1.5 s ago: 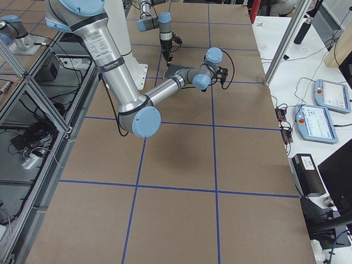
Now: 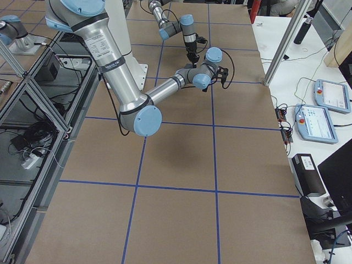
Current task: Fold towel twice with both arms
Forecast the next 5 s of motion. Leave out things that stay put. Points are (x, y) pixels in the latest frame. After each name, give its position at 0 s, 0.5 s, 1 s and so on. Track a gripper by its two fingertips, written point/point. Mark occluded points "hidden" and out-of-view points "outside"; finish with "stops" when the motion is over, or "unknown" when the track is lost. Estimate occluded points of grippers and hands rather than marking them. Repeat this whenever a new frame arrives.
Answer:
robot's left gripper: (194, 66)/(194, 66) (194, 65)/(194, 65) (195, 64)/(195, 64) (196, 63)/(196, 63) (197, 61)/(197, 61) (198, 61)/(198, 61) (199, 60)/(201, 61) (201, 57)/(207, 59) (196, 57)/(204, 60) (195, 61)/(203, 64) (196, 63)/(204, 66)

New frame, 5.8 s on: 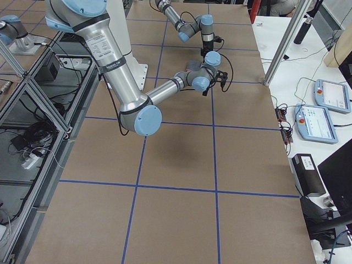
robot's left gripper: (205, 60)/(213, 63) (204, 58)/(212, 61) (201, 52)/(209, 54) (201, 38)/(207, 41) (204, 21)/(206, 24) (204, 2)/(203, 6) outside outside outside stops
robot's right gripper: (207, 82)/(205, 93) (208, 81)/(205, 93) (208, 80)/(206, 92) (215, 83)/(213, 95) (219, 100)/(220, 112) (216, 123)/(219, 138) (214, 133)/(215, 148) (204, 145)/(205, 162) (198, 154)/(199, 172) (192, 164)/(192, 184) (189, 168)/(189, 188)

